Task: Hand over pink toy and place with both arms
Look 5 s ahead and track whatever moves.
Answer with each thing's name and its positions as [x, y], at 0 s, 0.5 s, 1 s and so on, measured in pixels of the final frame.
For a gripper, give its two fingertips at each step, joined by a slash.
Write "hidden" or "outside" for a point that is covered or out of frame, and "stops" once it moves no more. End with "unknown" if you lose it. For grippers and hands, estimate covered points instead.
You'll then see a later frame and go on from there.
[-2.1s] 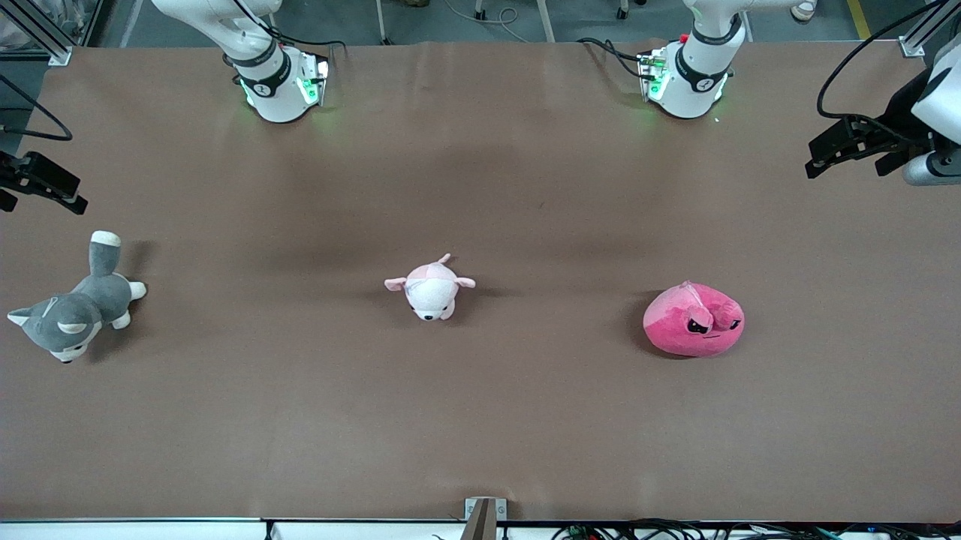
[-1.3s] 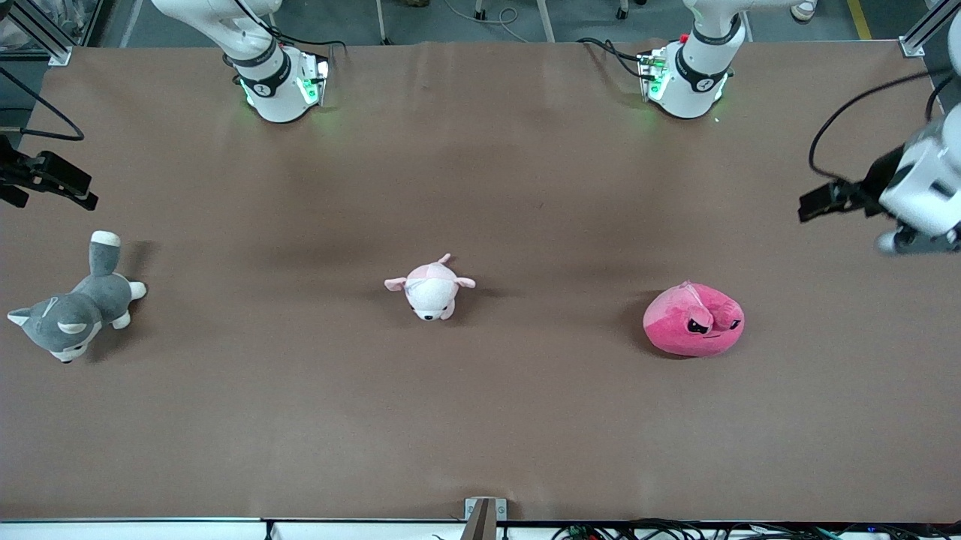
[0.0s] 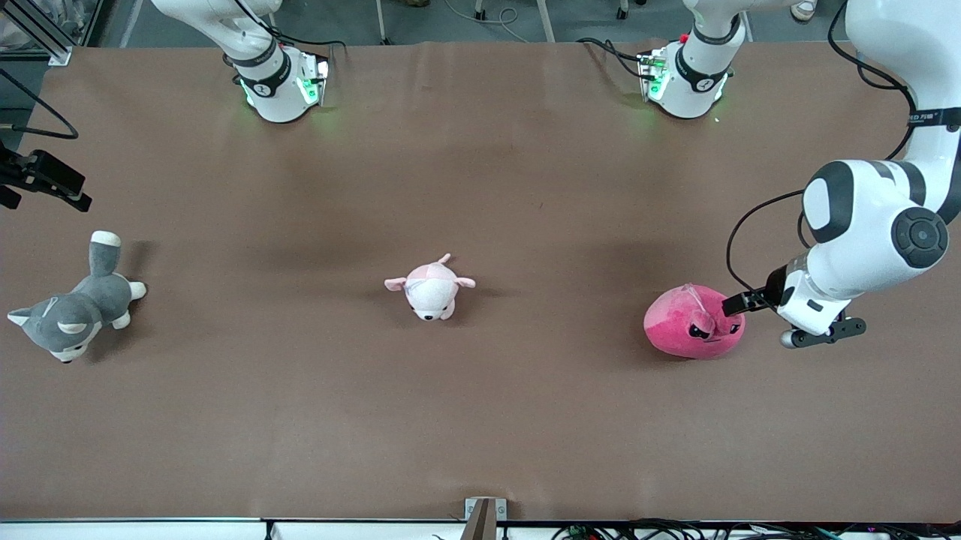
round bright pink plush toy: [694, 321] [694, 322] [694, 321] [692, 321] [679, 338] [585, 291] [491, 244] [412, 213] [375, 208] stops
robot's left gripper: [727, 311]/[768, 302] [715, 321]/[751, 313] [717, 327]/[750, 319] [716, 329]/[730, 326] [693, 326]/[702, 325] [590, 280]/[596, 280] [484, 220]/[490, 219] [416, 186]/[423, 186] [379, 187]/[385, 186] [374, 186]/[380, 185] [371, 183]/[378, 182]
robot's right gripper: [20, 203]/[86, 206] [19, 203]/[85, 206] [19, 203]/[85, 206] [19, 203]/[85, 206] [16, 204]/[82, 206] [42, 196]/[102, 194] [79, 163]/[127, 151] [218, 188]/[240, 175] [285, 188]/[303, 172] [319, 179]/[338, 162] [333, 181]/[353, 164]

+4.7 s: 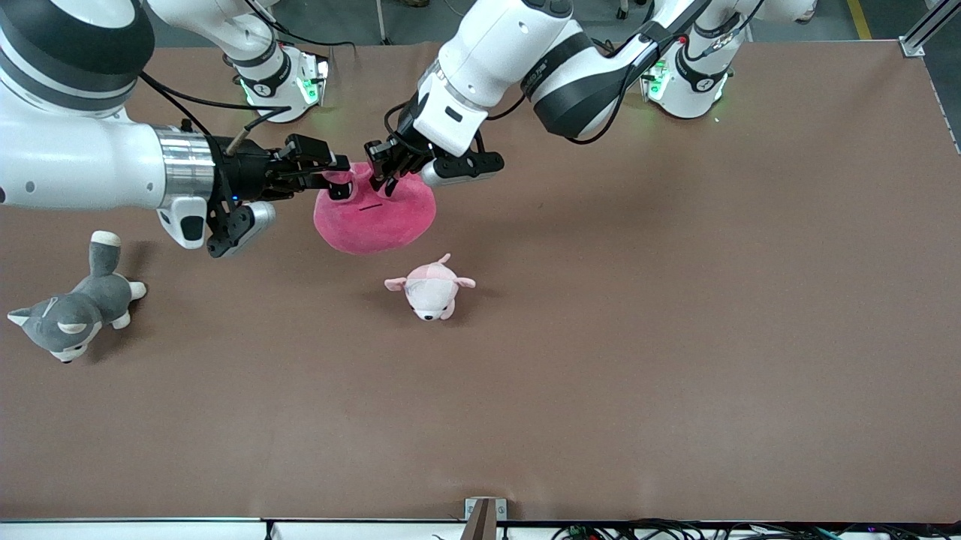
round bright pink plush toy: [374, 210] [375, 209] [375, 208] [378, 208] [380, 209] [359, 216] [303, 237] [243, 267] [228, 287] [238, 297] [250, 295]
robot's left gripper: [373, 185]/[379, 184] [372, 185]/[378, 184] [370, 184]/[376, 183] [369, 184]/[375, 183] [369, 185]/[376, 184] [367, 190]/[401, 184] [490, 243]/[536, 221] [665, 280]/[714, 258] [750, 256]/[809, 246] [791, 207]/[858, 208] [805, 179]/[871, 178]
robot's right gripper: [329, 179]/[349, 162] [328, 190]/[349, 174] [328, 193]/[350, 178] [335, 191]/[357, 175] [337, 189]/[342, 186] [336, 190]/[341, 186] [301, 204]/[307, 201] [206, 245]/[211, 243] [195, 273]/[198, 271] [207, 280]/[210, 277] [220, 279]/[222, 277]

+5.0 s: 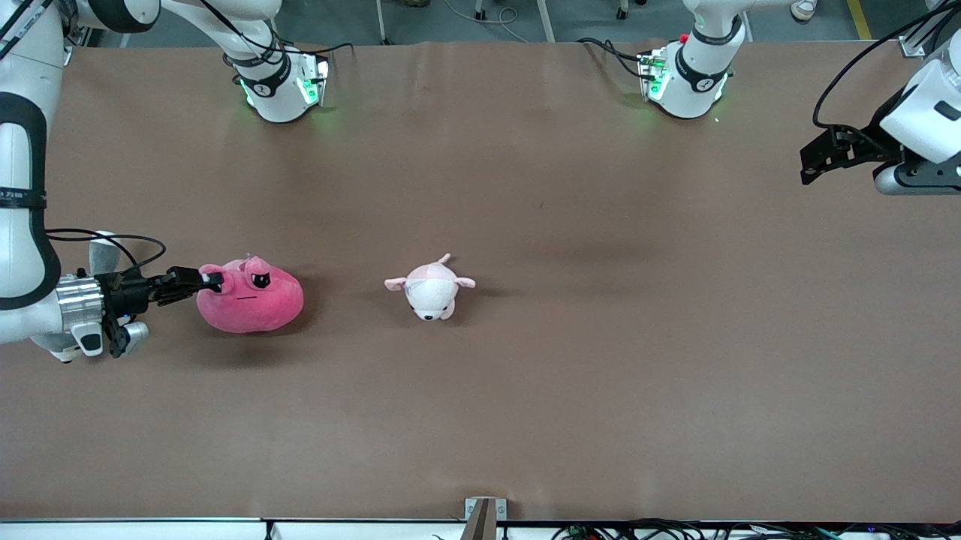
robot's left gripper: [805, 180]/[871, 180] [799, 178]/[865, 179] [798, 176]/[864, 177] [795, 181]/[861, 182] [795, 181]/[861, 182] [794, 181]/[859, 183] [787, 180]/[851, 183] [787, 179]/[851, 182] [786, 178]/[849, 181] [786, 175]/[850, 177] [788, 170]/[852, 173]
robot's right gripper: [220, 279]/[222, 277] [223, 280]/[225, 278] [226, 280]/[228, 278] [232, 282]/[233, 280] [226, 292]/[232, 284] [206, 301]/[220, 286] [174, 296]/[193, 283] [86, 265]/[125, 251] [39, 243]/[94, 239] outside/[57, 256] outside/[49, 242]

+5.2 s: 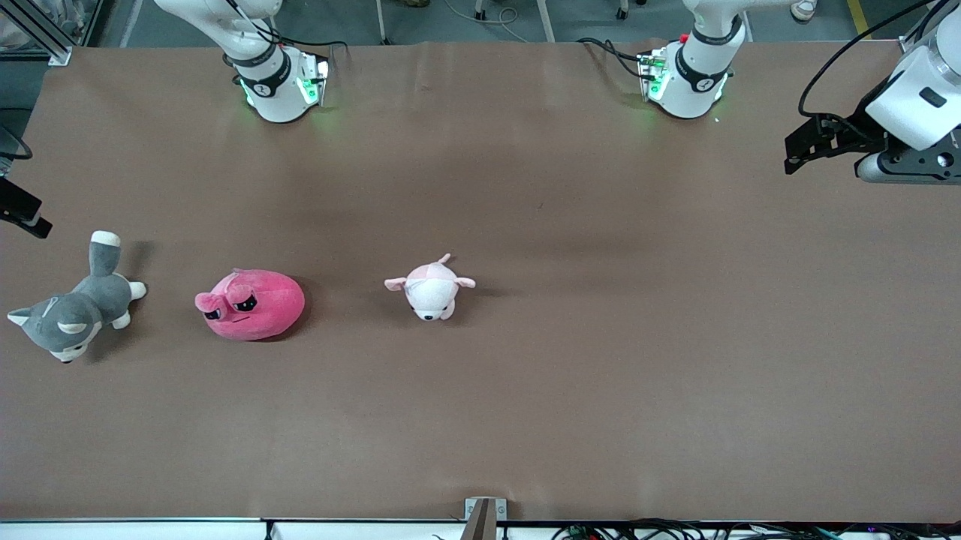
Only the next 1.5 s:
robot's right gripper: outside/[46, 233] outside/[59, 210] [17, 185]/[81, 189] [21, 185]/[84, 189]

